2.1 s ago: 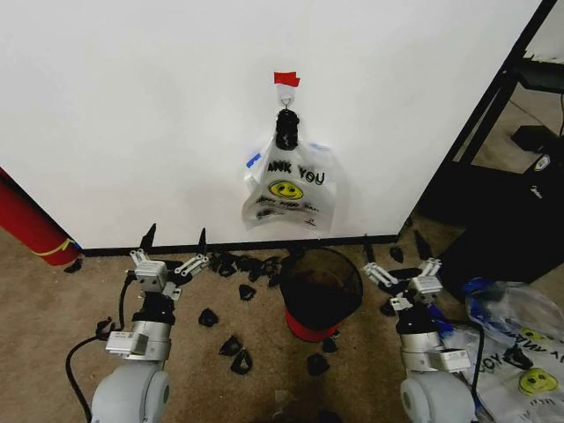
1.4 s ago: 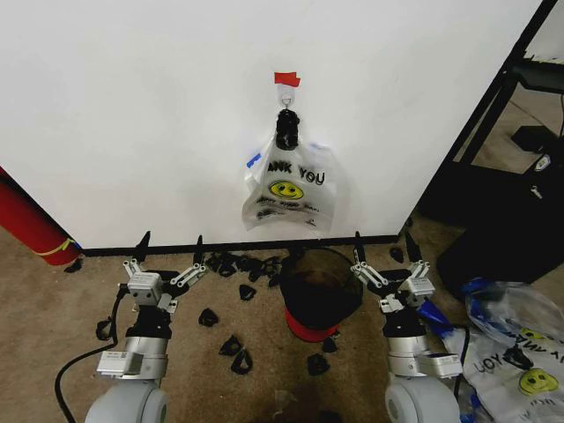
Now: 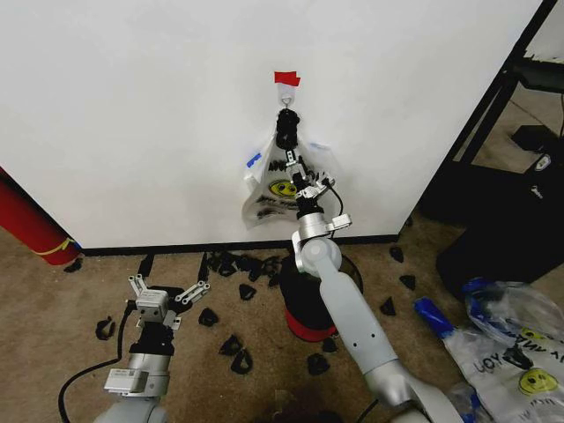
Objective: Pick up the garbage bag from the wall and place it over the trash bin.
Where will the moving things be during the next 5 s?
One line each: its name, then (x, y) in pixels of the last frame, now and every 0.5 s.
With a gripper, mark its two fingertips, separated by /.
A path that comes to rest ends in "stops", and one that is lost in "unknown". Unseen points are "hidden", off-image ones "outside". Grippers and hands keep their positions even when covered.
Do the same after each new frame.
translucent smiley bag with blue handles: (289, 183) (289, 183) (289, 183) (289, 183) (289, 185) (292, 195) (295, 205) (298, 211) (300, 202) (303, 209) (296, 204)
robot's left gripper: (156, 249)/(203, 254) (161, 252)/(206, 257) (161, 253)/(206, 259) (163, 256)/(208, 261) (161, 257)/(206, 261) (164, 257)/(210, 262) (178, 254)/(223, 260) (173, 249)/(218, 255) (185, 249)/(227, 255) (243, 227)/(280, 242) (236, 224)/(271, 237)
robot's right gripper: (300, 155)/(290, 142) (290, 151)/(279, 143) (287, 139)/(278, 133) (285, 136)/(283, 135) (276, 152)/(276, 152) (296, 226)/(296, 226) (317, 275)/(317, 275) (320, 307)/(320, 307) (324, 261)/(324, 261) (331, 267)/(331, 267) (341, 267)/(336, 278)

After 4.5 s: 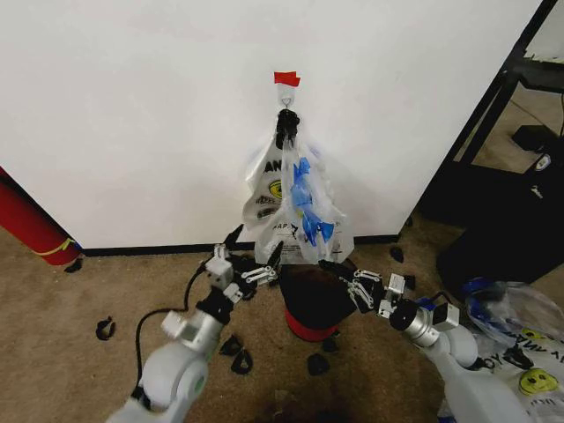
translucent smiley bag with blue handles: (303, 209) (296, 204) (289, 199) (284, 195) (284, 195) (284, 195) (284, 195) (289, 194) (296, 193) stops
robot's left gripper: (243, 227)/(280, 242) (236, 224)/(271, 237) (231, 226)/(266, 239) (228, 229)/(264, 242) (223, 232)/(258, 244) (226, 234)/(261, 245) (228, 235)/(262, 247) (233, 229)/(269, 242) (279, 213)/(311, 235) (285, 199)/(311, 218) (289, 198)/(306, 213)
robot's right gripper: (331, 267)/(331, 267) (341, 267)/(336, 278) (362, 295)/(358, 331) (356, 242)/(334, 269) (313, 208)/(291, 229) (298, 211)/(289, 222) (302, 209)/(302, 209) (321, 203)/(321, 204) (329, 207)/(329, 207) (335, 206)/(335, 206) (337, 205)/(337, 205)

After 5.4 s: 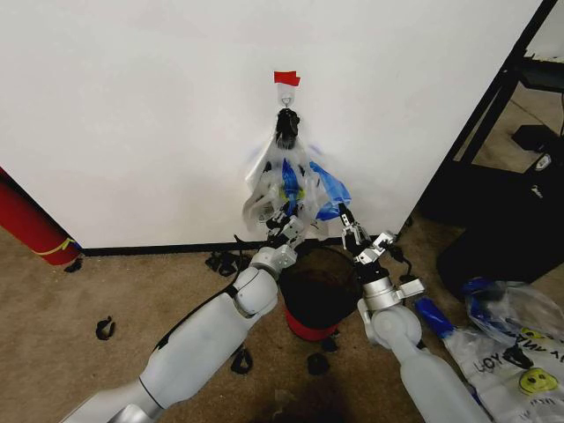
translucent smiley bag with blue handles: (299, 189) (295, 189) (298, 193) (305, 192) (312, 192) (316, 194) (317, 194) (317, 195) (315, 198) (310, 218) (311, 235)
robot's left gripper: (289, 204)/(296, 209) (289, 203)/(289, 203) (293, 208)/(293, 208) (290, 209)/(299, 213) (284, 203)/(311, 213) (296, 199)/(310, 204) (296, 202)/(304, 205) (299, 203)/(300, 203) (291, 194)/(291, 194) (260, 198)/(260, 198) (242, 231)/(242, 231)
robot's right gripper: (340, 205)/(340, 205) (351, 208)/(350, 208) (361, 210)/(361, 210) (359, 214)/(359, 214) (362, 216)/(361, 217) (367, 219)/(367, 219) (369, 218)/(369, 218) (369, 216)/(369, 216) (374, 215)/(374, 215) (381, 233)/(381, 234) (389, 263)/(389, 263)

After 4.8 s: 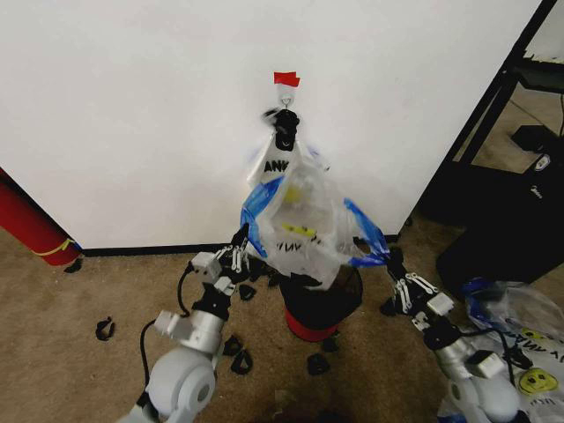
translucent smiley bag with blue handles: (308, 230) (316, 243) (321, 254) (322, 260) (323, 267) (336, 245) (341, 249) (337, 254) (330, 252) (319, 251) (320, 260)
robot's left gripper: (246, 227)/(246, 227) (240, 241)/(241, 241) (256, 258)/(256, 258) (256, 260)/(257, 260) (258, 286)/(259, 286) (246, 251)/(246, 251) (241, 244)/(242, 244) (251, 255)/(251, 255) (259, 245)/(259, 245) (243, 233)/(244, 233) (259, 258)/(259, 258)
robot's right gripper: (386, 258)/(386, 258) (391, 267)/(391, 267) (409, 250)/(409, 250) (421, 245)/(421, 245) (406, 267)/(406, 267) (441, 235)/(441, 236) (455, 219)/(455, 219) (451, 219)/(451, 220) (443, 205)/(443, 205) (386, 226)/(386, 226) (378, 248)/(378, 248)

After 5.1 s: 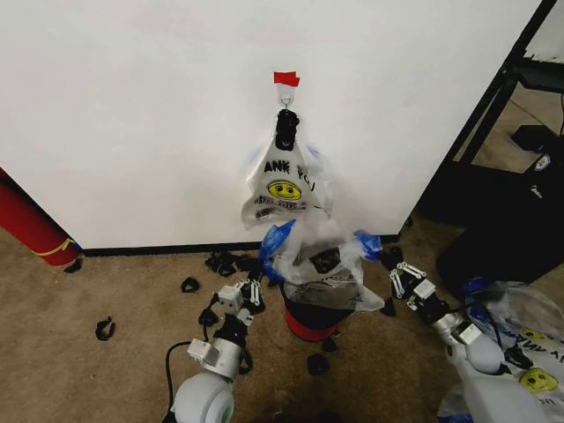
translucent smiley bag with blue handles: (322, 263) (324, 272) (325, 279) (327, 287) (330, 298) stops
robot's left gripper: (262, 261)/(262, 262) (274, 291)/(274, 291) (279, 309)/(279, 309) (277, 313)/(277, 313) (278, 318)/(278, 318) (276, 318)/(276, 318) (273, 320)/(273, 320) (270, 317)/(270, 317) (267, 319)/(267, 319) (261, 313)/(262, 314) (262, 311)/(266, 316)
robot's right gripper: (378, 253)/(378, 253) (382, 261)/(382, 261) (391, 285)/(391, 285) (397, 293)/(397, 293) (397, 296)/(397, 296) (394, 278)/(394, 278) (383, 295)/(383, 295) (387, 292)/(387, 292) (388, 306)/(388, 306) (387, 297)/(387, 297) (400, 280)/(396, 286)

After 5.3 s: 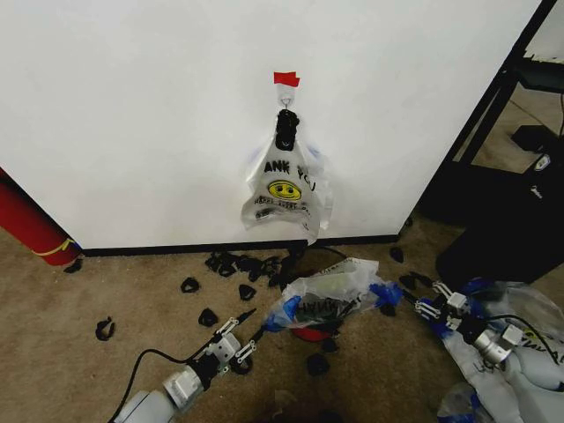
translucent smiley bag with blue handles: (331, 295) (335, 297) (337, 295) (336, 296) (336, 296) (336, 296) (336, 296) (339, 297) (339, 297) (326, 293) (319, 290)
black mesh trash bin with red base: (320, 293) (320, 293) (320, 293) (320, 293) (320, 293) (320, 293) (320, 293) (322, 293) (319, 294) (305, 297) (296, 298)
robot's left gripper: (254, 311)/(266, 326) (244, 318)/(267, 352) (253, 327)/(276, 366) (253, 315)/(276, 354) (231, 246)/(260, 266) (284, 240)/(308, 257) (295, 247)/(315, 263) (291, 257)/(299, 262) (289, 274)/(290, 274) (259, 294)/(260, 294) (259, 311)/(260, 310)
robot's right gripper: (413, 276)/(402, 288) (430, 275)/(406, 297) (450, 279)/(420, 298) (435, 289)/(420, 323) (462, 191)/(415, 204) (489, 193)/(436, 199) (495, 206)/(441, 211) (487, 210)/(432, 216) (484, 215)/(429, 222) (471, 214)/(418, 224) (464, 211)/(412, 224)

